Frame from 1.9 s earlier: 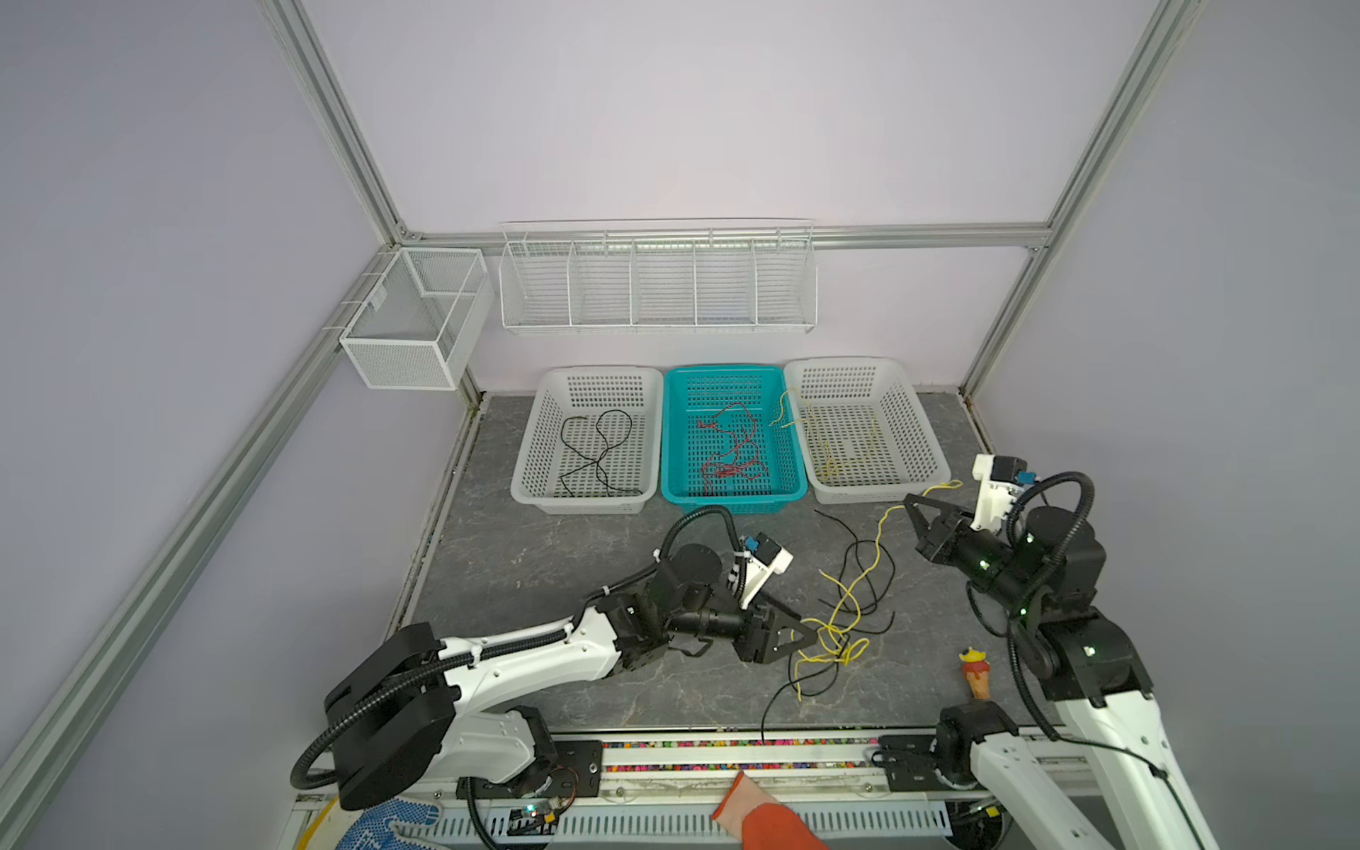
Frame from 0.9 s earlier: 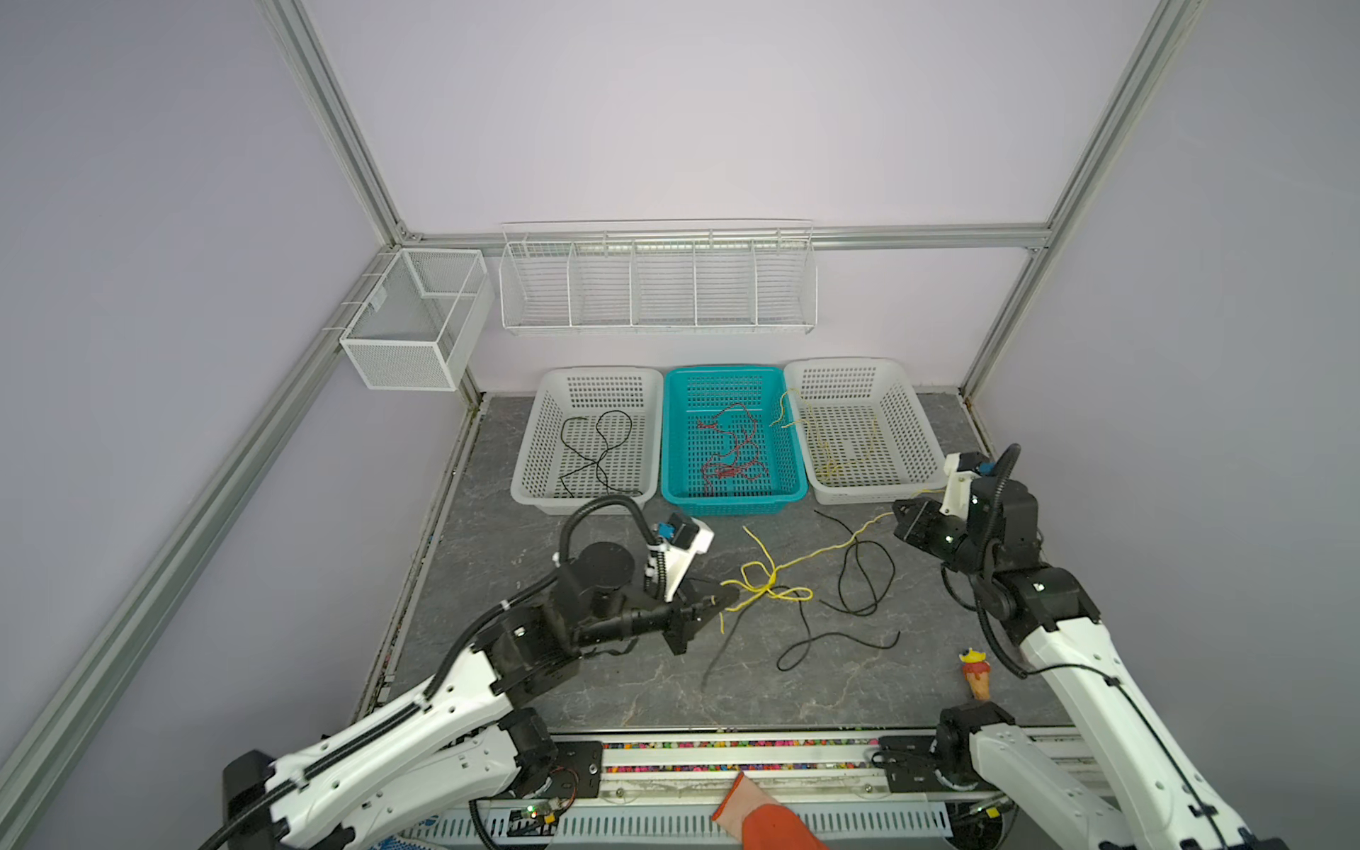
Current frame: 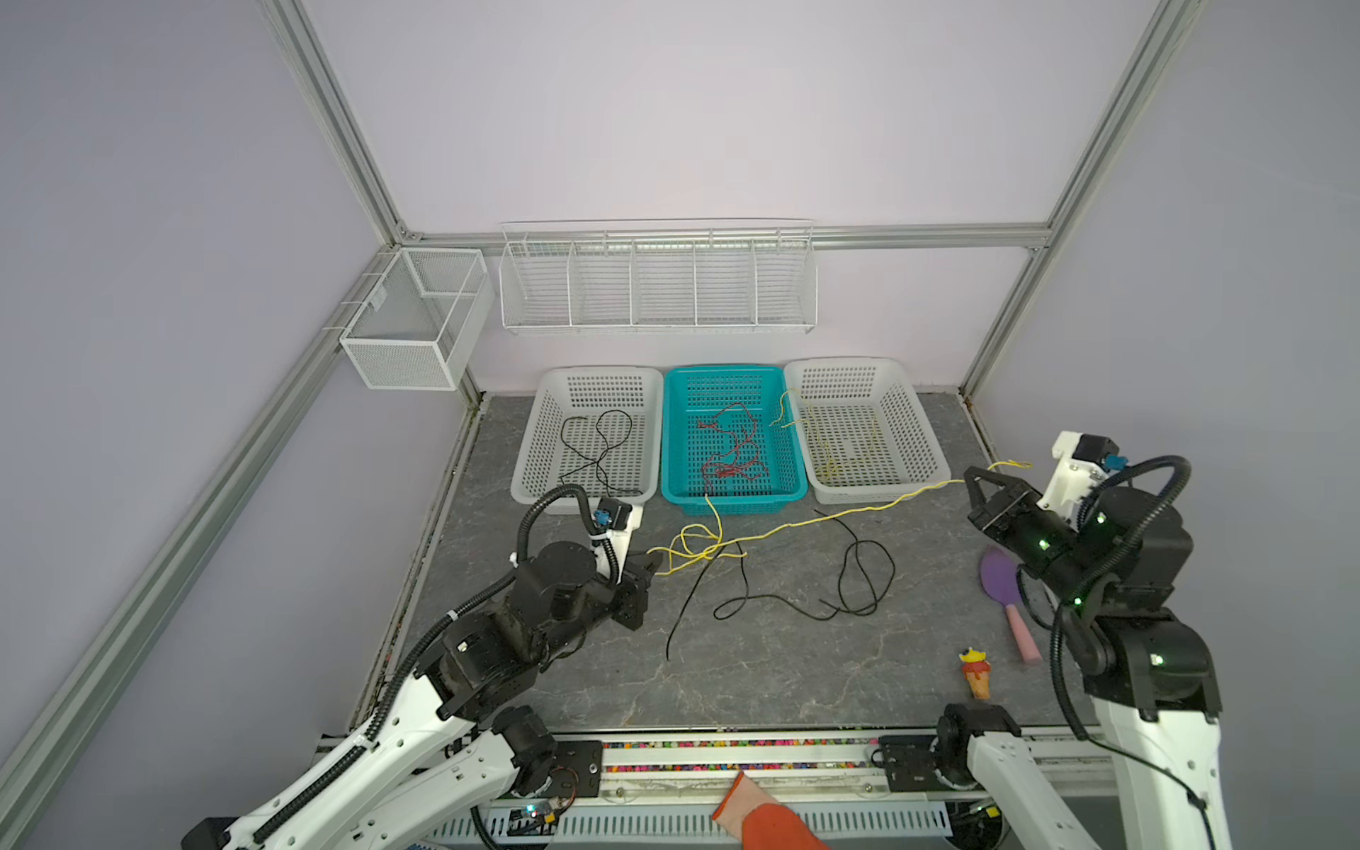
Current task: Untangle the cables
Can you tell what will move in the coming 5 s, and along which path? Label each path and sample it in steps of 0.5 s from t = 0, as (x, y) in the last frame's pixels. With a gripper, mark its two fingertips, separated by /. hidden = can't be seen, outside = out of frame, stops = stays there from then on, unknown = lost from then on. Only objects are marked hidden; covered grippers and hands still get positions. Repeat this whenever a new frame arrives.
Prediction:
long yellow cable: (827, 516) (791, 518) (751, 566) (746, 623) (751, 596) (745, 578) (727, 585) (707, 597) (726, 574) (740, 555) (717, 565)
short yellow cable: (688, 548) (680, 541) (678, 542) (686, 542) (688, 539) (682, 541) (670, 545) (657, 546) (674, 544) (692, 547) (691, 564)
long black cable: (737, 597) (722, 593) (715, 614) (712, 646) stops
right gripper: (967, 472)/(969, 480) (925, 464)/(937, 489) (824, 507)/(844, 537) (736, 579)/(756, 598) (733, 569)/(742, 578) (725, 549)/(729, 555) (702, 545)/(706, 551) (682, 542)/(686, 549) (717, 517)/(720, 524) (744, 498)/(746, 504) (708, 499)/(711, 506)

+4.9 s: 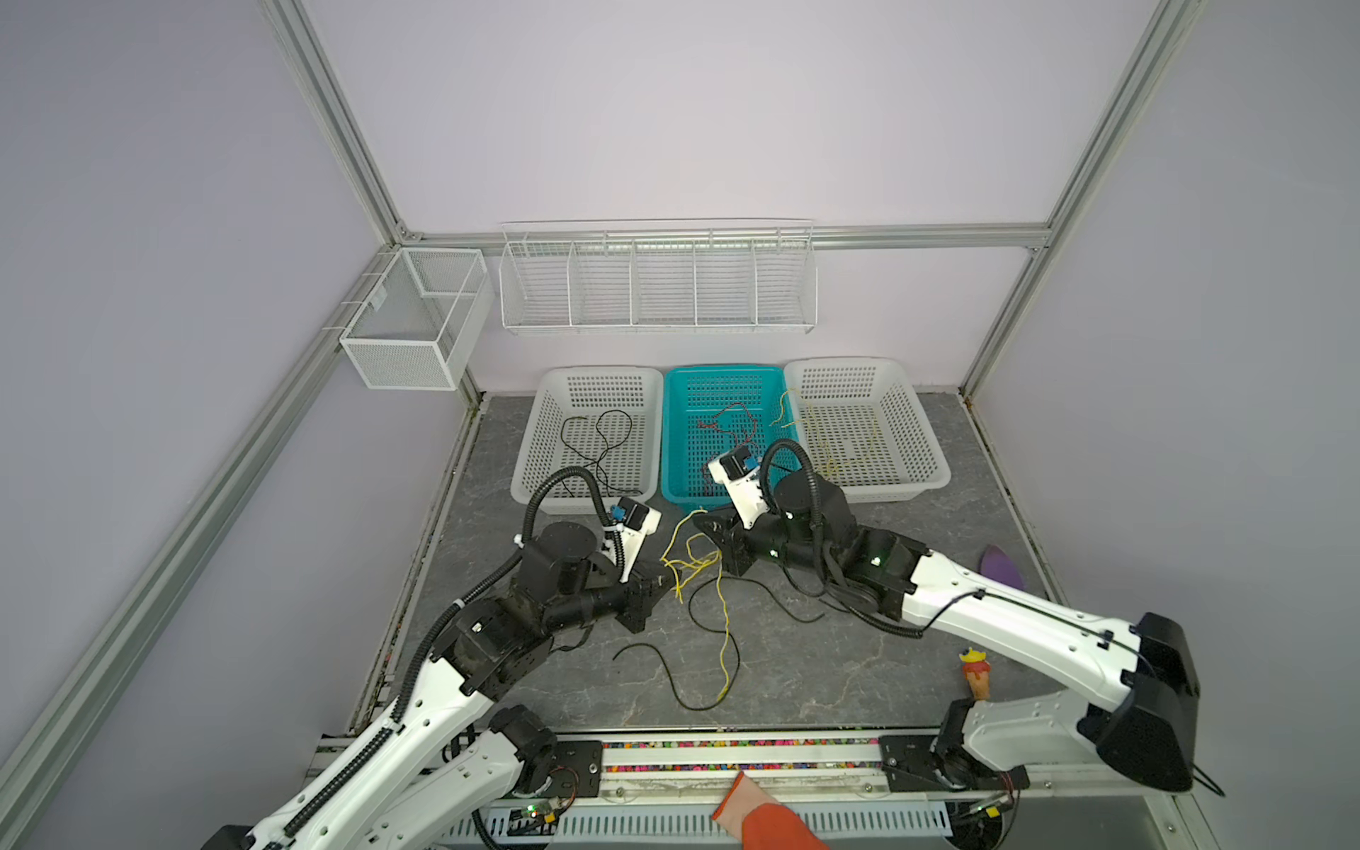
long yellow cable: (708, 584) (754, 487) (869, 406) (861, 423) (854, 444) stops
short yellow cable: (688, 565) (699, 561) (669, 548) (652, 542) (652, 542) (652, 542) (712, 474) (822, 398) (866, 442) (871, 453) (871, 453)
left gripper: (669, 582)/(667, 576) (676, 586)/(674, 580) (652, 576)/(650, 569) (642, 572)/(640, 565) (642, 572)/(640, 565) (642, 572)/(640, 565) (697, 502)/(695, 495) (812, 406)/(809, 400) (844, 428)/(841, 413) (810, 454)/(811, 437) (731, 555)/(732, 535)
right gripper: (695, 516)/(697, 523) (763, 431)/(765, 438) (909, 340)/(912, 348) (876, 334)/(878, 342) (850, 353)/(850, 370) (831, 385)/(829, 410) (850, 429)/(854, 457) (924, 455)/(928, 497) (930, 475)/(935, 524) (884, 478)/(893, 516) (851, 468)/(860, 498)

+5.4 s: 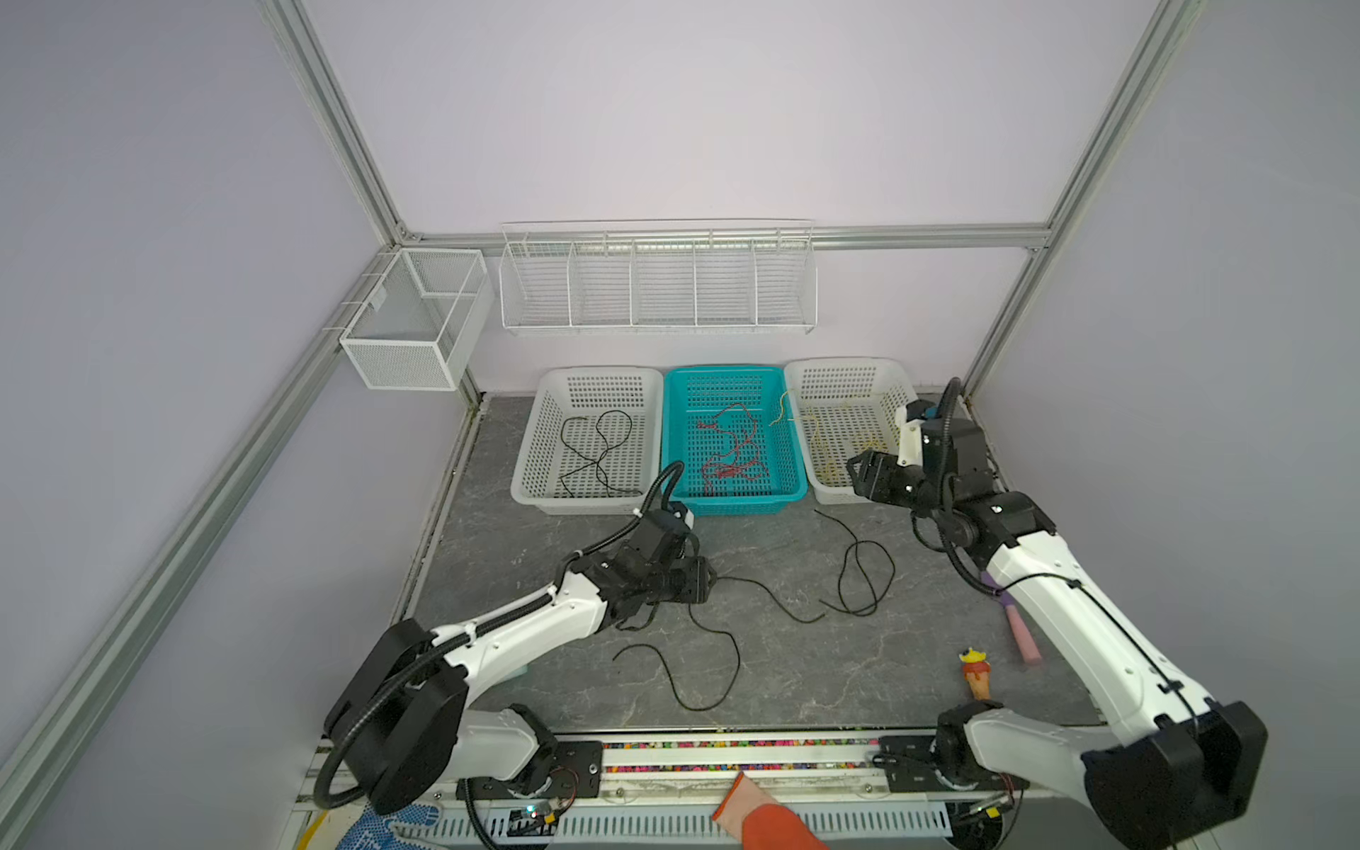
long black cable: (712, 640) (712, 640) (704, 591) (686, 499) (582, 427) (589, 408) (587, 424) (585, 427) (586, 431) (588, 438) (591, 446)
thin yellow cable: (791, 414) (791, 414) (791, 414) (791, 414) (791, 414) (791, 414) (791, 414) (791, 414) (787, 409) (817, 409) (856, 410)
left gripper: (712, 589)/(710, 569) (699, 612)/(697, 601) (688, 561)/(685, 553) (640, 487)/(638, 480) (563, 389)/(559, 382) (565, 355)/(561, 348) (569, 385)/(565, 379) (568, 394)/(564, 388) (571, 400)/(567, 394) (576, 413)/(572, 407) (582, 428)/(578, 422)
right gripper: (848, 461)/(856, 491) (852, 457)/(861, 489) (859, 461)/(867, 495) (863, 463)/(871, 499) (858, 465)/(867, 501) (822, 442)/(831, 467) (812, 428)/(811, 448) (806, 408)/(804, 424) (809, 409)/(808, 417) (824, 406)/(825, 413) (842, 402)/(845, 408)

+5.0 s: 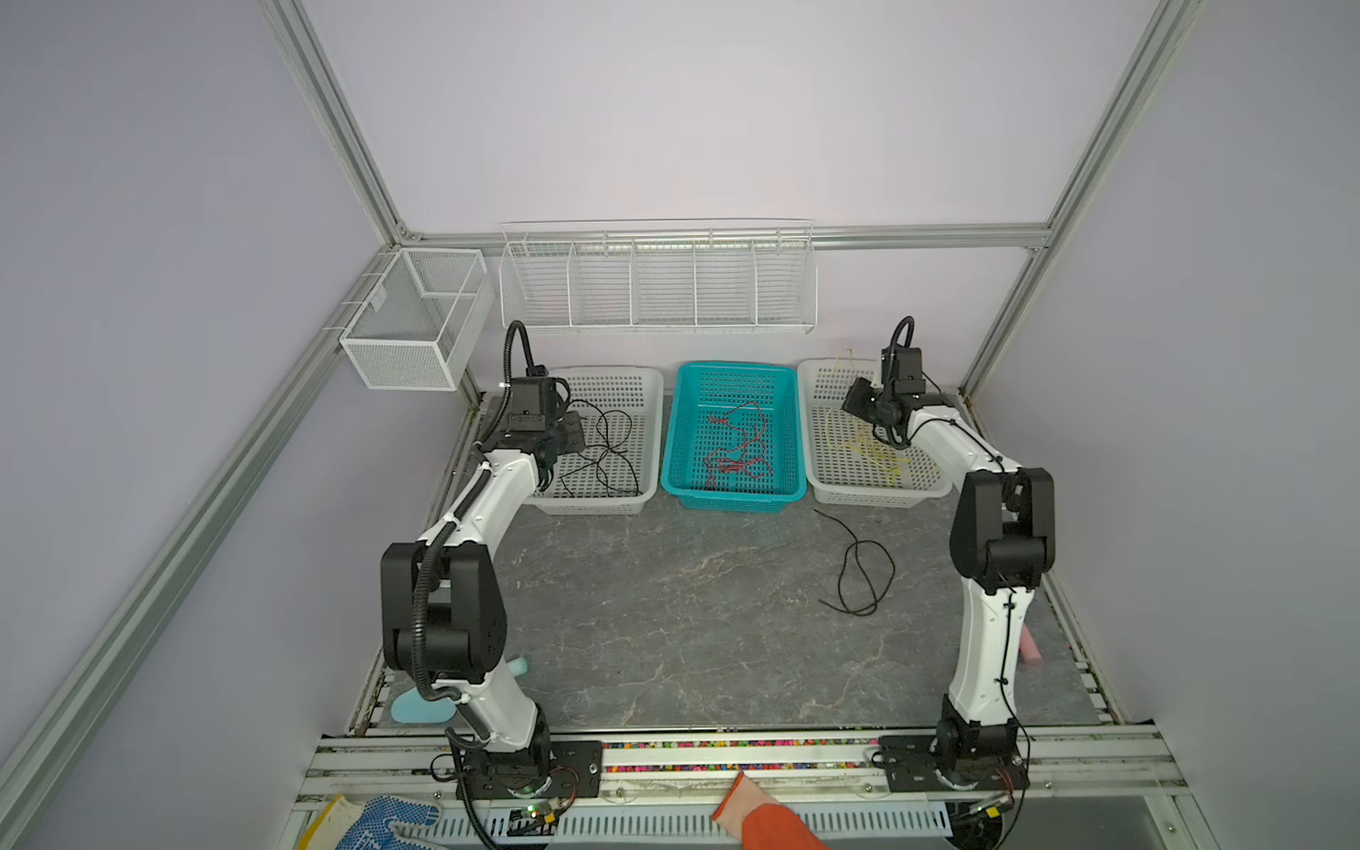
looped black cable: (858, 572) (858, 572) (858, 572) (858, 572) (856, 571) (849, 566) (794, 516) (737, 467) (629, 434) (599, 454) (597, 461)
left gripper: (582, 429)/(578, 423) (584, 429)/(574, 414) (581, 415)/(566, 390) (589, 455)/(574, 427) (587, 501)/(574, 472) (584, 532)/(571, 500) (578, 540)/(564, 503) (571, 548)/(556, 506) stops
right gripper: (844, 402)/(846, 408) (855, 400)/(850, 418) (873, 414)/(865, 437) (870, 503)/(865, 526) (864, 550)/(861, 570) (854, 566)/(852, 581) (813, 514)/(812, 525) (768, 462)/(769, 471) (659, 413)/(661, 422) (651, 433)/(663, 455) (808, 467)/(819, 506)

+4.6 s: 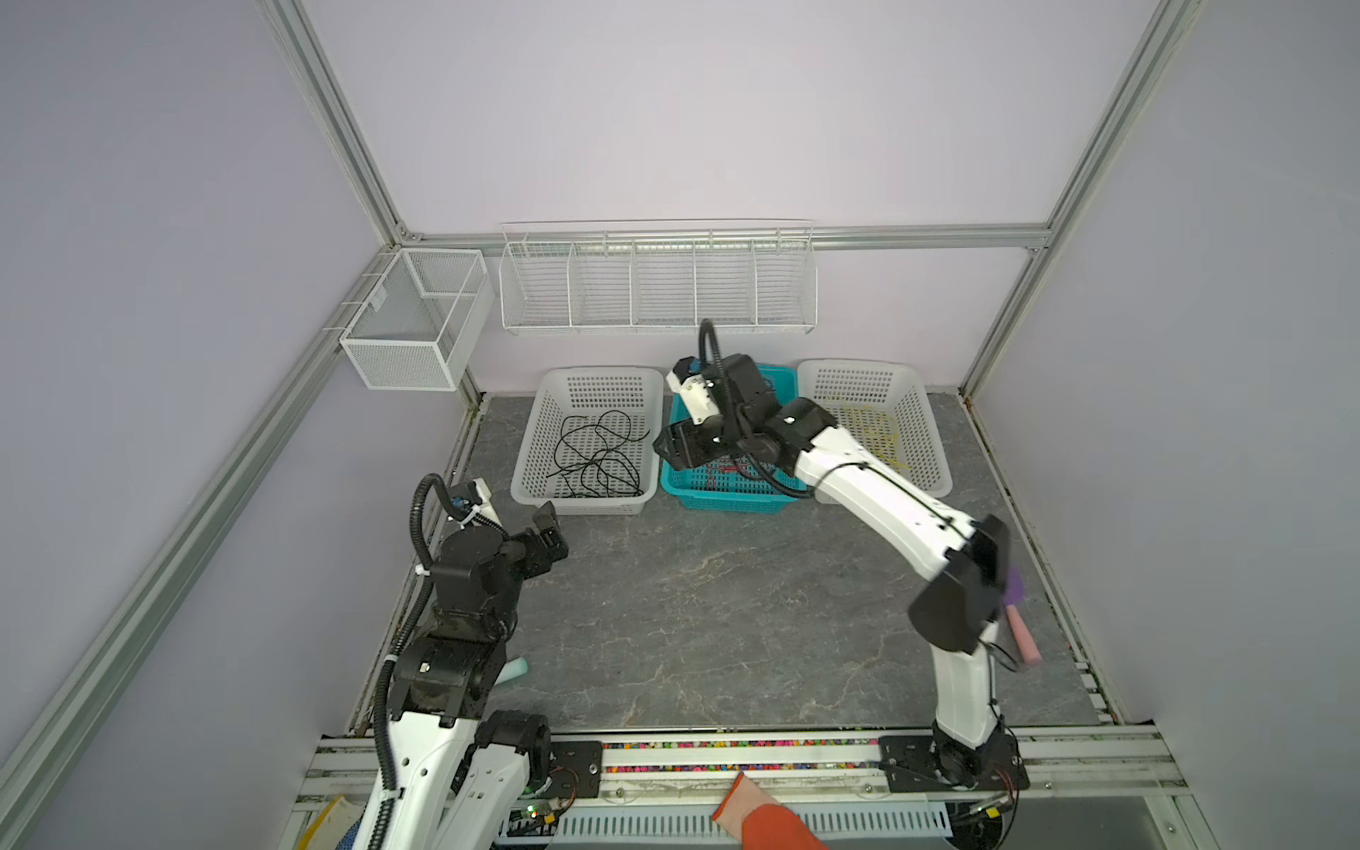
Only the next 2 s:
right gripper: (655, 440)/(669, 465) (846, 474)/(856, 516) (905, 506)/(899, 536) (896, 521)/(893, 545) (887, 521)/(885, 542)

